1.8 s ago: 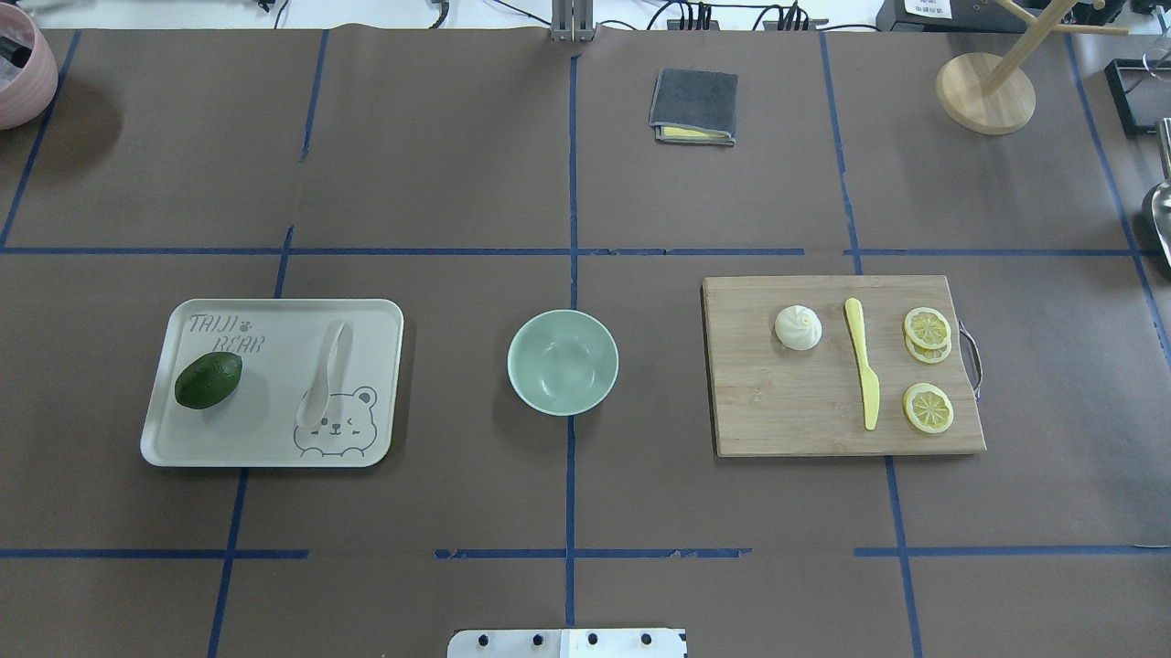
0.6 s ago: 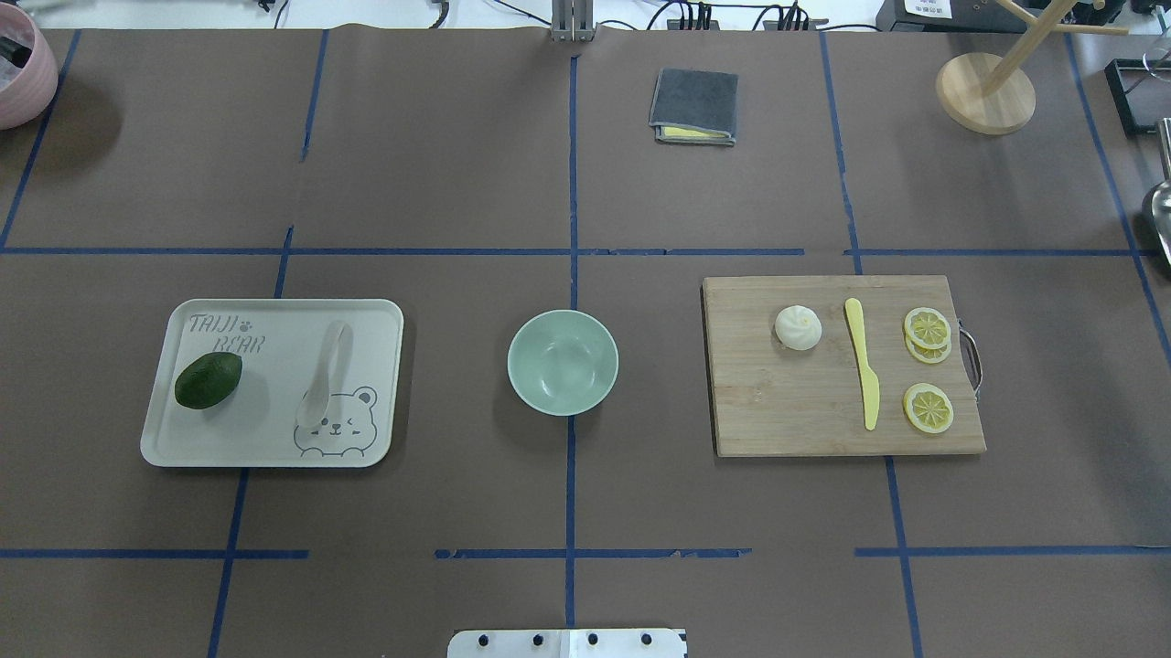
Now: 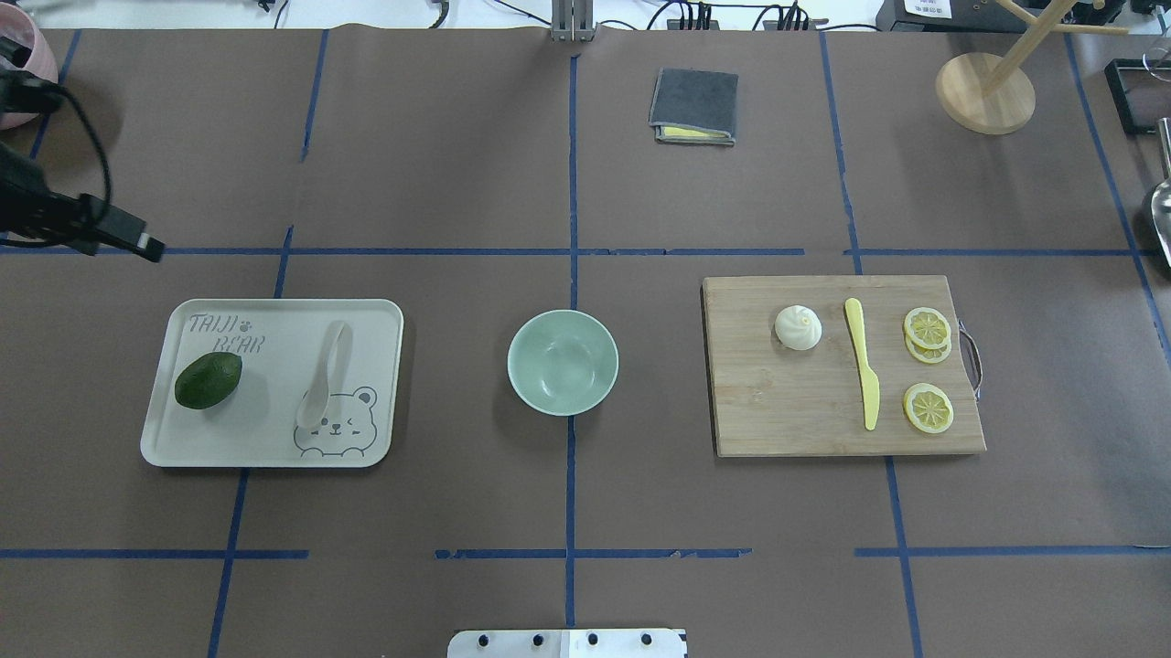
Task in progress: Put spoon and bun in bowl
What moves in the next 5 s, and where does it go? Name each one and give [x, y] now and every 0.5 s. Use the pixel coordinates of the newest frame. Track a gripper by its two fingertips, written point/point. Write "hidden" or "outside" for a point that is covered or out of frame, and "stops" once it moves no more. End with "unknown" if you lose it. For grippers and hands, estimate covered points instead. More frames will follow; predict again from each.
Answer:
white ceramic spoon: [322, 378] [322, 378] [322, 378] [322, 378] [322, 378] [344, 371] [400, 353] [488, 344] [551, 341] [550, 346] [549, 351]
robot's left gripper: [107, 252]/[167, 259] [242, 297]/[301, 302] [287, 326]/[344, 333] [303, 348]/[351, 357] [312, 357]/[346, 364] [327, 359]/[339, 362] [401, 325]/[413, 325] [502, 294]/[514, 290] [530, 317]/[541, 311] [497, 329]/[543, 308] [412, 296]/[484, 282]
robot's right gripper: outside outside outside outside outside outside outside outside [1141, 285]/outside [1061, 291]/[1130, 290] [890, 278]/[959, 284]

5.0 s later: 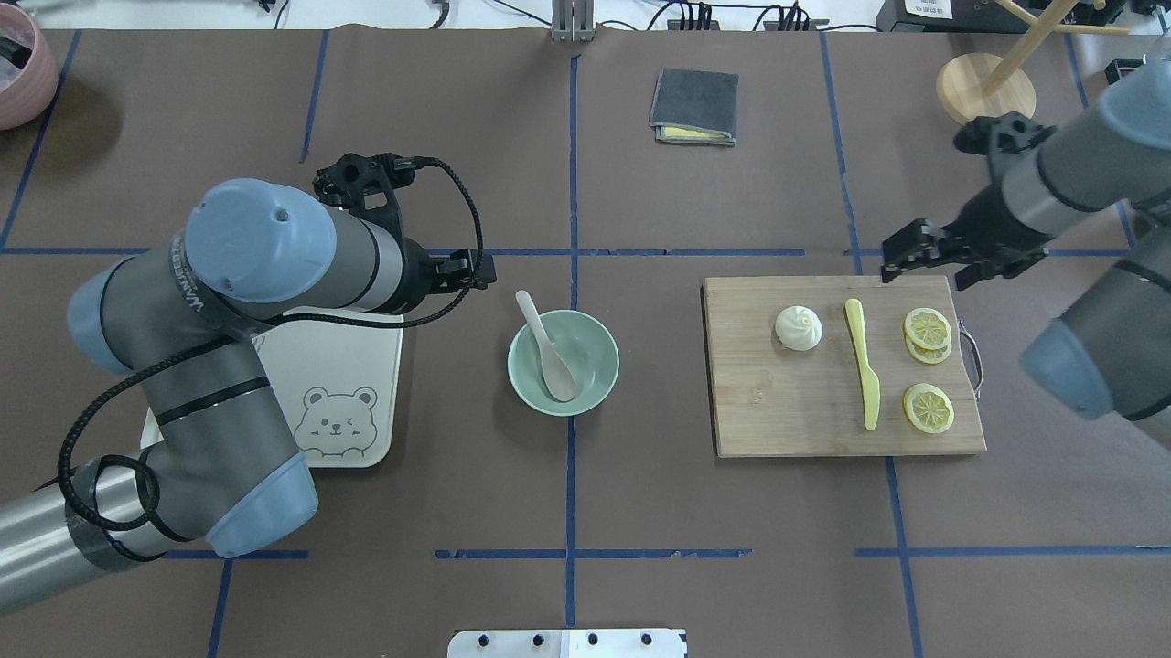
white bun: [798, 327] [798, 327] [798, 327] [798, 327] [798, 327] [798, 323] [774, 304] [658, 316] [602, 327] [571, 336] [576, 352]
robot's left gripper: [412, 296]/[484, 282] [387, 281]/[459, 274] [385, 282]/[457, 275] [386, 283]/[458, 276] [385, 282]/[457, 276] [384, 282]/[456, 275] [364, 277]/[438, 270] [310, 253]/[385, 250] [303, 247]/[377, 245] stops
robot's right gripper: [890, 278]/[959, 284] [773, 301]/[841, 306] [769, 316]/[836, 319] [770, 325]/[836, 327] [770, 334]/[830, 335] [784, 335]/[808, 335] [739, 308]/[763, 309] [638, 319]/[664, 323] [566, 325]/[595, 331] [546, 350]/[583, 356] [537, 349]/[604, 360]

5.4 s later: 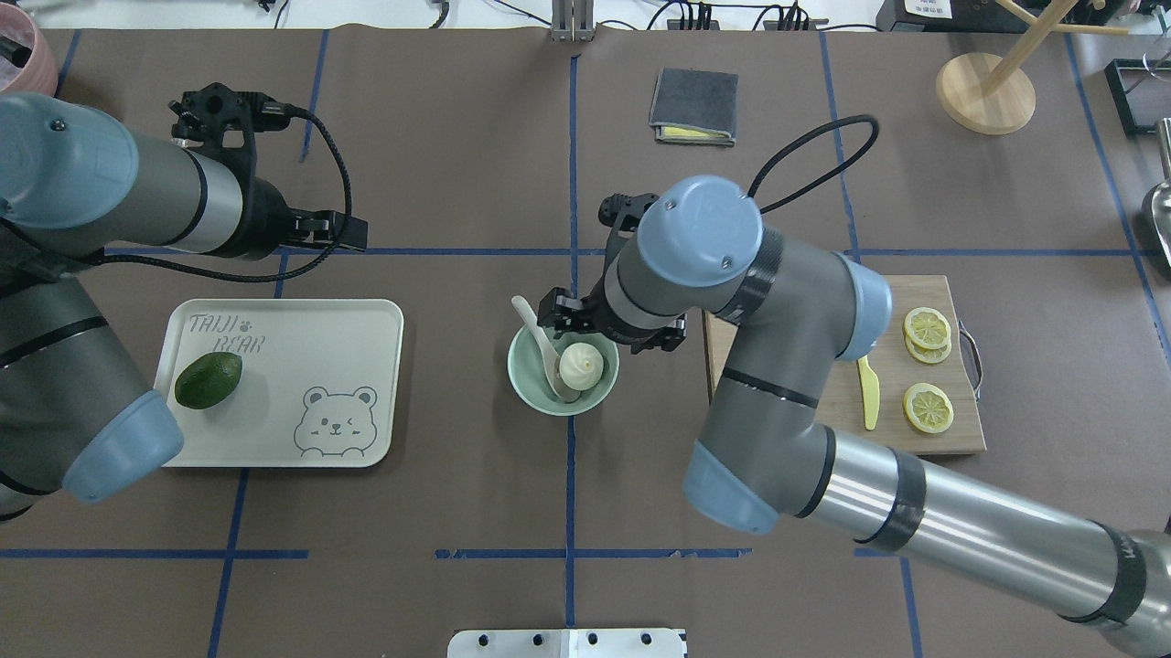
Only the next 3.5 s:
robot's left gripper: [256, 225]/[330, 235] [98, 171]/[169, 198] outside outside outside outside outside outside
robot's right gripper: [609, 299]/[680, 315] [814, 229]/[883, 241] [1082, 210]/[1156, 205] outside outside stops

